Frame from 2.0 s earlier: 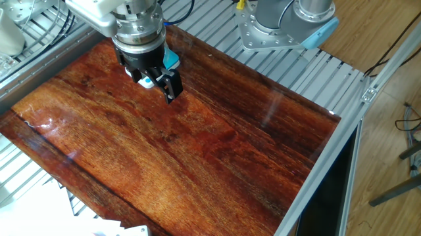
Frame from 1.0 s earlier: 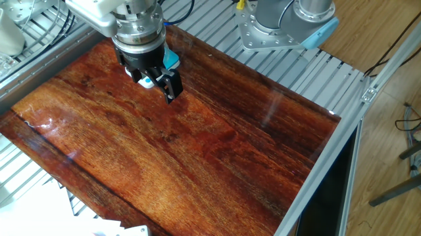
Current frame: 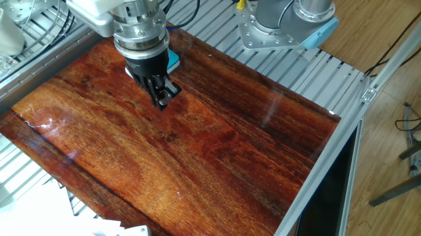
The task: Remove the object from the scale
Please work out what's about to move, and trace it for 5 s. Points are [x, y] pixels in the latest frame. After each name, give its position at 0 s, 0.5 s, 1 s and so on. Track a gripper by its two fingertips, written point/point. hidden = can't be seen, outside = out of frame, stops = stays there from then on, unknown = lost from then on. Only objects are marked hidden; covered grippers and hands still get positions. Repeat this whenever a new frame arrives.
gripper: [160, 104]/[160, 104] [161, 106]/[160, 106] [159, 106]/[159, 106] [157, 104]/[157, 104] [162, 103]/[161, 103] [172, 91]/[172, 91] [174, 90]/[174, 89] [175, 90]/[174, 90] [177, 83]/[176, 83] [170, 65]/[165, 63] [168, 49]/[150, 44]

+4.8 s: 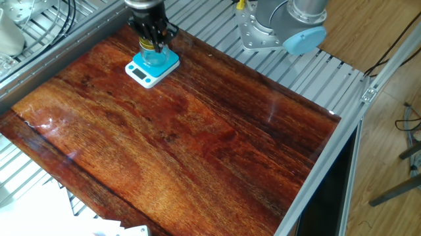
gripper: [167, 52]/[152, 48] [171, 42]/[143, 35] [171, 40]/[142, 35] [171, 41]/[141, 37] [168, 35]/[140, 33] [171, 32]/[141, 30] [170, 36]/[141, 34] [168, 39]/[139, 37] [167, 42]/[138, 39] [165, 43]/[139, 41] [162, 44]/[143, 42]

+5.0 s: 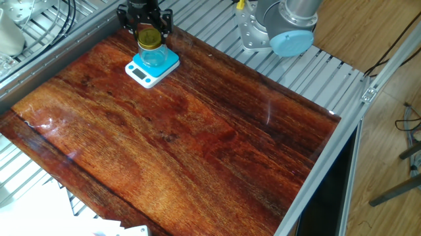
glass jar with gold lid: [152, 48] [150, 47] [151, 43] [154, 42] [156, 42] [158, 44] [157, 61] [155, 81] [153, 96] [152, 110] [151, 124]
gripper: [163, 44]/[142, 42] [155, 44]/[145, 43] [153, 39]/[145, 37] [157, 37]/[152, 35] [158, 37]/[154, 36] [160, 38]/[156, 37] [156, 52]/[153, 51] [155, 77]/[153, 76] [153, 87]/[151, 86] [152, 97]/[150, 97] [150, 117]/[149, 116]

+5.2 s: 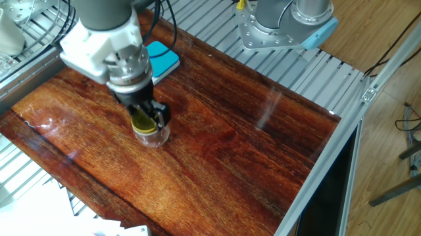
glass jar with gold lid: [150, 128] [149, 139] [146, 144] stops
gripper: [150, 122]/[148, 121] [149, 133]/[147, 132] [148, 139]/[146, 138] [148, 143]/[141, 139] [152, 145]/[139, 138] [156, 145]/[137, 137] [156, 145]/[134, 136] [158, 145]/[132, 135] [158, 144]/[131, 134] [158, 137]/[132, 127] [158, 114]/[136, 105]

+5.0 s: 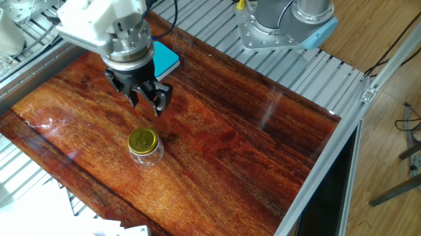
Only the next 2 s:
gripper: [158, 112]/[137, 103] [155, 117]/[133, 108] [160, 91]/[145, 84] [157, 81]/[156, 80] [158, 79]/[158, 79]

